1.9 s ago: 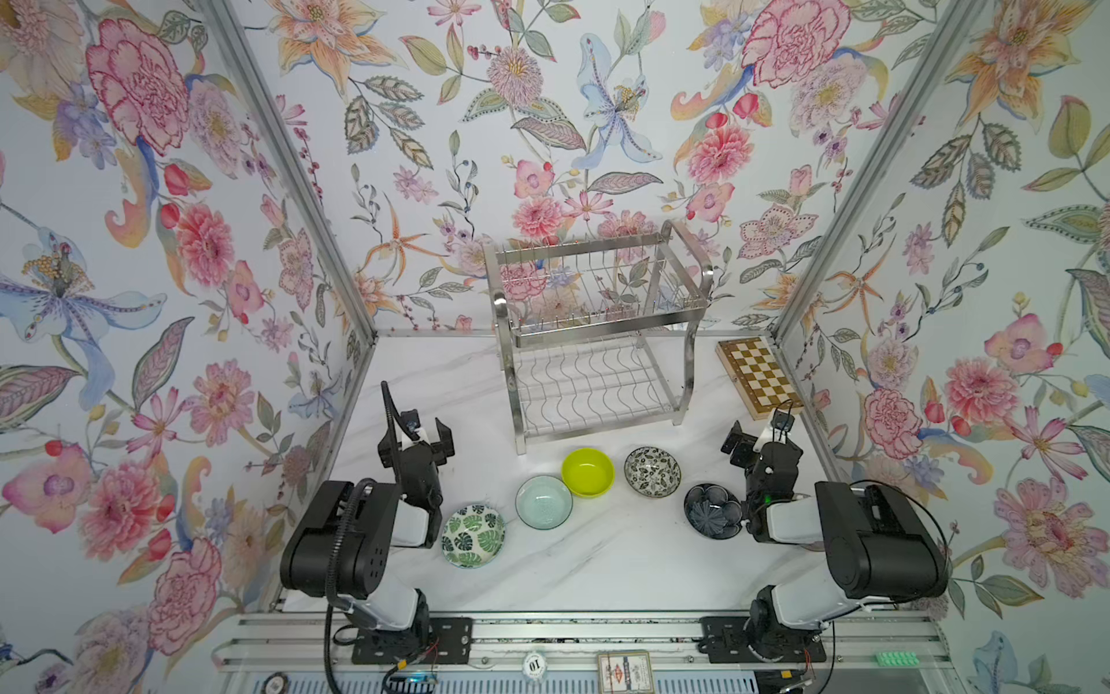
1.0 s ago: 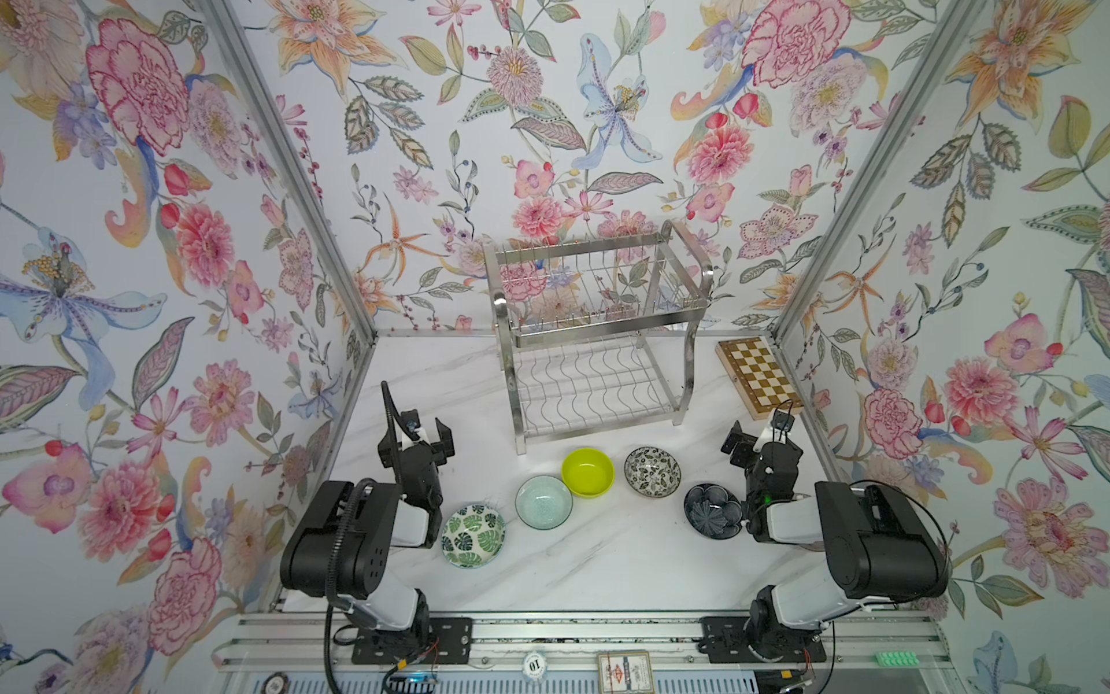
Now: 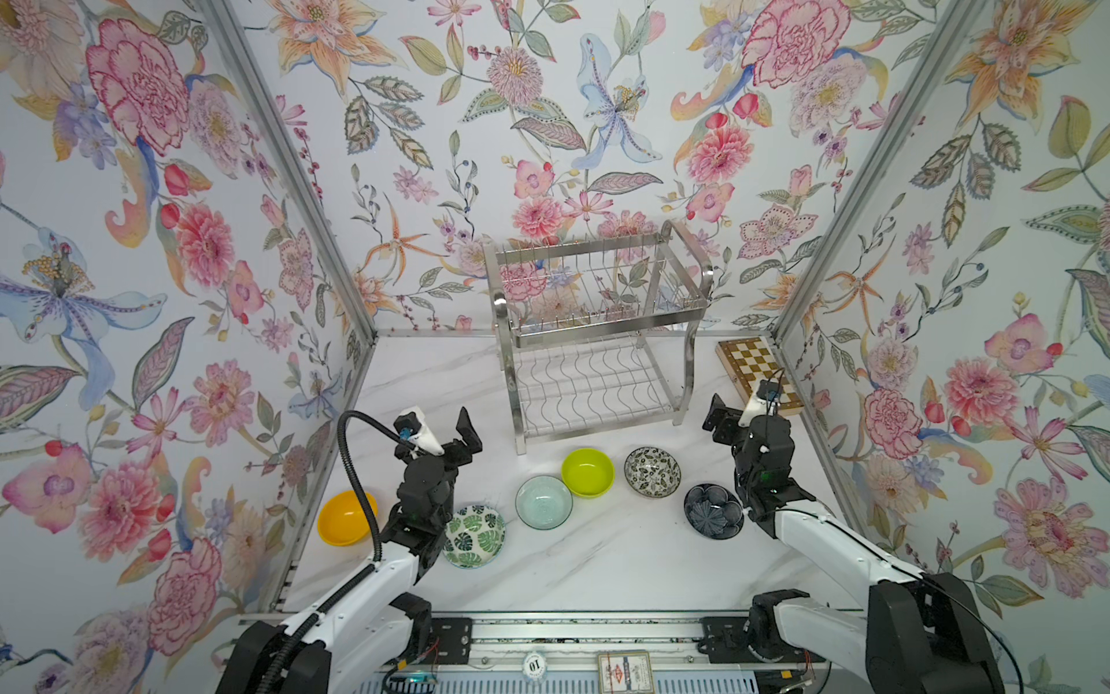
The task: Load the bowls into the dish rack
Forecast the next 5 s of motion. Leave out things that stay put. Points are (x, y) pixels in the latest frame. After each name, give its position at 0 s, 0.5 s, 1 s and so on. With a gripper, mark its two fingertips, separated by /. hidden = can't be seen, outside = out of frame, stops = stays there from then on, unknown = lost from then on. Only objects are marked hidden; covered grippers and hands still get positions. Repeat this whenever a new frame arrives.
robot's left gripper: (421, 424)/(465, 410) (447, 429)/(488, 420) (448, 433)/(488, 423) (448, 433)/(488, 424) (449, 434)/(489, 425) (442, 427)/(483, 414) (433, 431)/(478, 417) (431, 457)/(478, 447) (458, 465)/(500, 451) (476, 463)/(513, 449) (488, 457)/(523, 444)
robot's right gripper: (716, 397)/(759, 406) (682, 386)/(711, 386) (671, 374)/(687, 373) (664, 374)/(671, 372) (668, 375)/(675, 374) (665, 376)/(686, 374) (672, 378)/(712, 382) (658, 393)/(696, 398) (592, 427)/(616, 420) (593, 454)/(609, 448) (596, 461)/(603, 459)

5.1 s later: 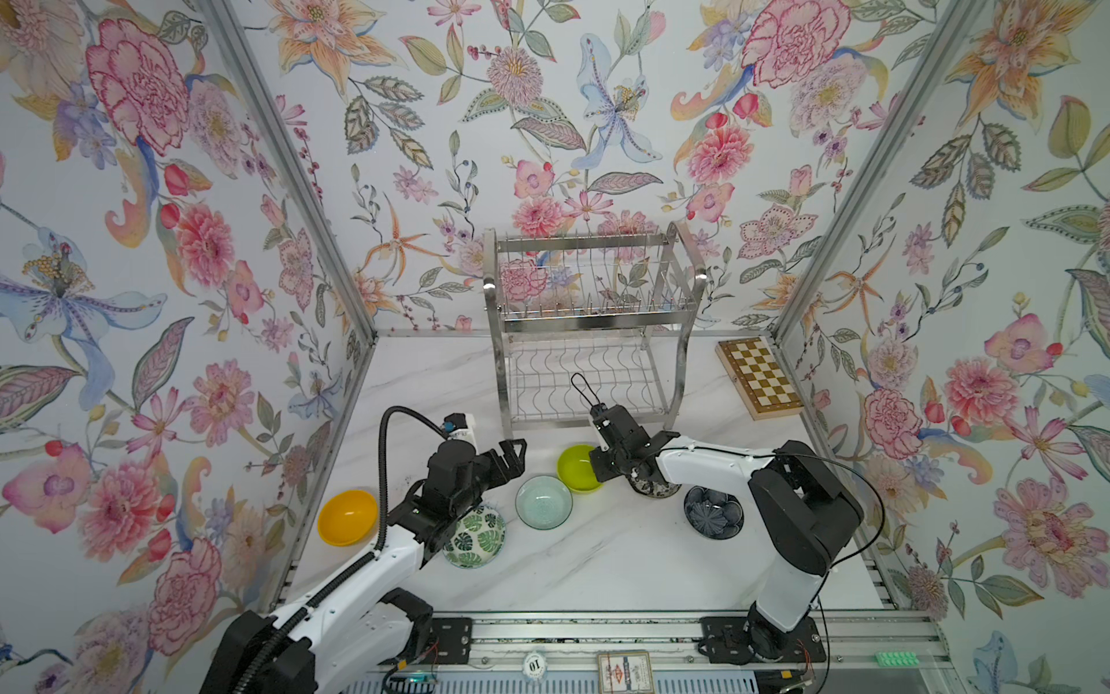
lime green bowl: (583, 467) (589, 458) (603, 439) (603, 415) (598, 408) (593, 404) (591, 404) (578, 392) (576, 390) (581, 390) (586, 392)
robot's left gripper: (490, 456)/(525, 443) (494, 456)/(531, 444) (530, 439)/(571, 439) (549, 424)/(582, 425) (558, 417)/(582, 416) (571, 408)/(579, 408) (570, 403)/(575, 403) (552, 393)/(556, 393) (549, 391)/(553, 391) (553, 390)/(557, 390) (558, 390)/(562, 390)
robot's right gripper: (597, 461)/(602, 459) (602, 449)/(604, 448) (624, 426)/(627, 425) (622, 407)/(624, 407) (614, 397)/(617, 397) (613, 397)/(616, 397) (612, 398)/(614, 398) (591, 394)/(618, 394) (623, 376)/(649, 397) (619, 375)/(623, 405) (603, 368)/(601, 392)

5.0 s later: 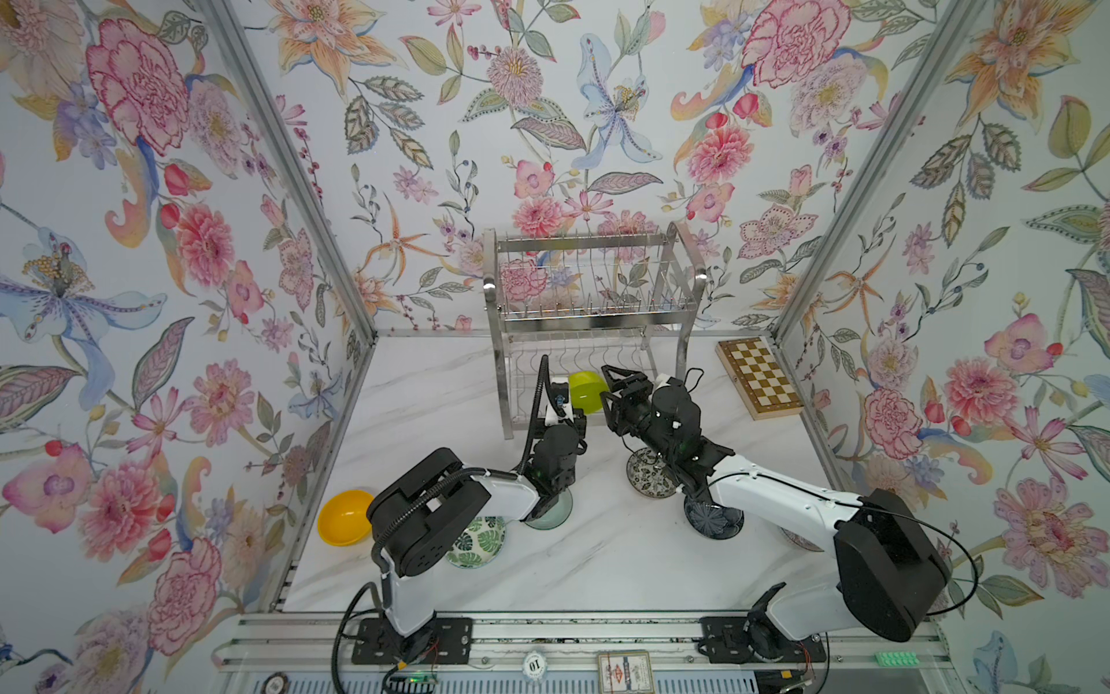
lime green bowl: (586, 392) (588, 394) (599, 389) (611, 383) (613, 376) (588, 376) (569, 365) (553, 355) (538, 345) (532, 347) (525, 349)
robot's left gripper: (558, 390)/(562, 390) (567, 391)/(570, 392) (557, 394)/(577, 395) (545, 398)/(592, 401) (528, 400)/(571, 401) (476, 394)/(512, 383) (464, 397)/(488, 377) (477, 380)/(495, 360) (482, 376)/(495, 357) (475, 373)/(486, 353) (474, 375)/(485, 354)
robot's right gripper: (603, 368)/(601, 392) (588, 363)/(585, 379) (588, 369)/(588, 372) (604, 369)/(605, 371) (601, 365)/(602, 367) (571, 371)/(572, 371) (554, 366)/(555, 366) (537, 352)/(538, 352) (525, 342)/(526, 342) (518, 344)/(519, 345) (511, 346)/(512, 346)

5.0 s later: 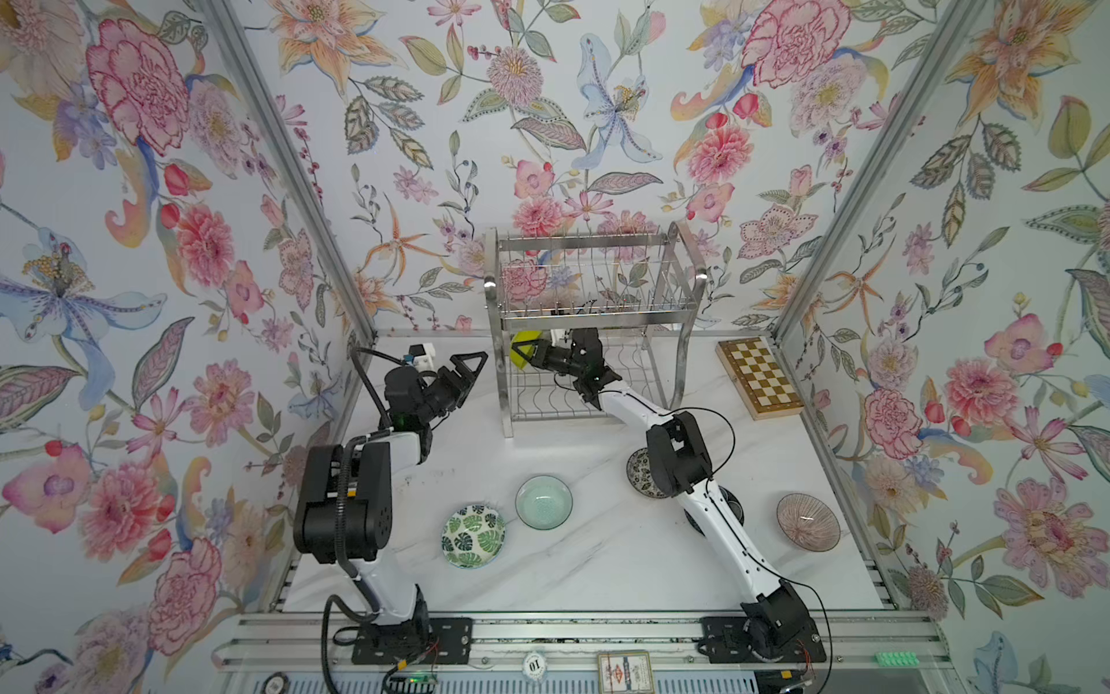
robot's left gripper: (474, 375)/(485, 354) (474, 376)/(485, 355) (474, 377)/(485, 356) (474, 377)/(485, 356) (474, 377)/(485, 356) (474, 379)/(485, 357) (470, 389)/(482, 366) (451, 409)/(472, 385) (437, 430)/(473, 409) (449, 452)/(492, 438) (433, 481)/(478, 466)
robot's right gripper: (511, 346)/(512, 346) (513, 347)/(514, 347) (512, 352)/(515, 353) (515, 354)/(520, 355) (518, 354)/(525, 356) (518, 353)/(531, 358) (523, 347)/(541, 352) (542, 367)/(563, 372) (548, 395)/(579, 391) (584, 409)/(622, 404) (569, 444)/(607, 427)

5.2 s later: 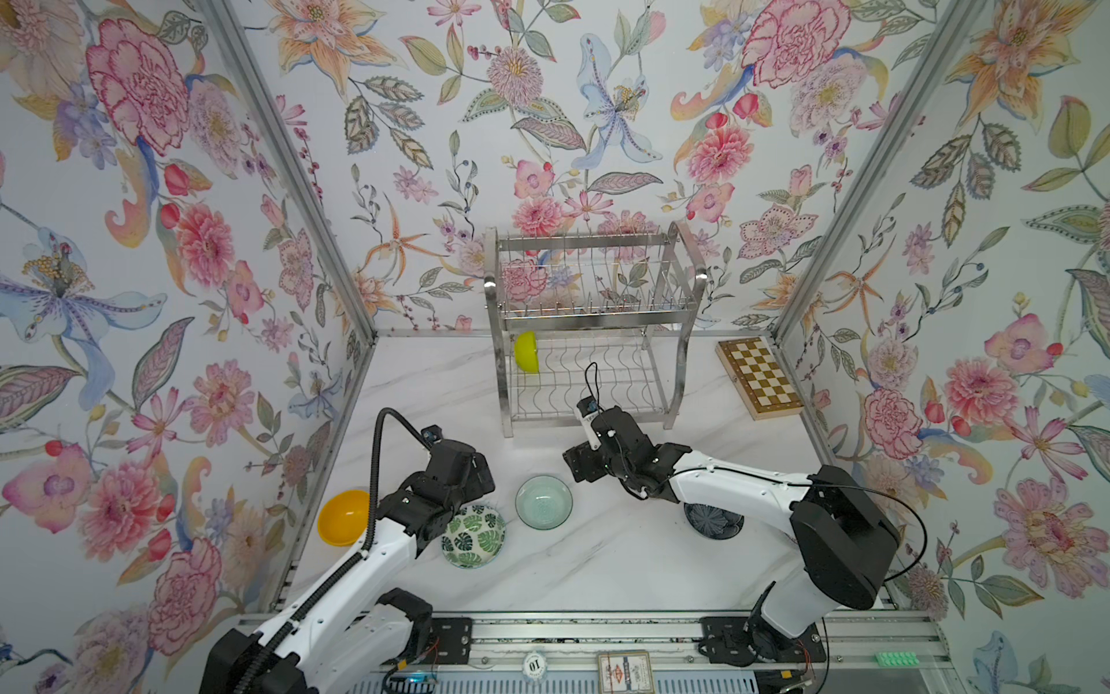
pale mint bowl: (545, 501) (545, 501) (545, 497) (549, 487) (561, 468) (576, 430) (581, 416) (572, 411) (563, 405) (562, 403) (574, 405)
robot's left gripper: (440, 483)/(484, 468) (456, 484)/(497, 469) (459, 486)/(500, 470) (457, 485)/(499, 471) (463, 470)/(505, 457) (514, 442)/(551, 436) (541, 424)/(562, 421) (554, 415)/(559, 414) (534, 408)/(539, 407) (549, 404)/(555, 403) (579, 412)/(585, 412)
robot's right gripper: (564, 456)/(596, 440) (557, 488)/(575, 477) (563, 489)/(570, 485) (566, 480)/(568, 479) (579, 462)/(581, 461) (597, 419)/(600, 418) (602, 409)/(604, 409) (595, 408)/(598, 407) (579, 375)/(620, 378) (630, 375)/(654, 406) (665, 378)/(666, 418)

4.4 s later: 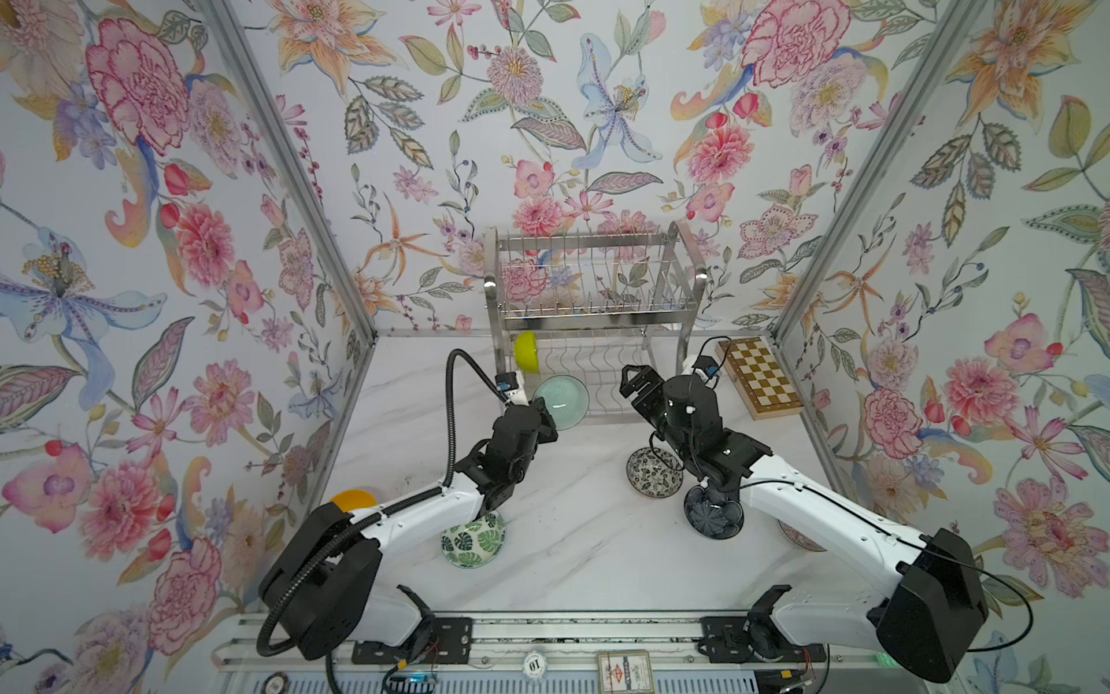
pale mint bowl: (560, 403) (571, 405) (582, 407) (591, 409) (588, 405) (582, 401) (578, 401) (589, 393) (586, 386) (578, 380) (572, 367)
robot's left gripper: (538, 401)/(543, 400) (572, 414)/(578, 415) (582, 405)/(588, 406) (564, 406)/(570, 407) (563, 399)/(569, 399) (562, 393)/(568, 394) (554, 399)/(569, 400) (541, 400)/(586, 403) (524, 402)/(567, 407) (522, 405)/(562, 410) (512, 408)/(552, 409)
robot's right gripper: (624, 369)/(652, 396) (667, 375)/(669, 415) (650, 383)/(648, 423) (617, 381)/(615, 411) (599, 369)/(596, 389) (585, 366)/(583, 378) (577, 379)/(577, 382) (590, 374)/(591, 377) (582, 370)/(583, 372) (567, 381)/(568, 382) (566, 358)/(567, 359)

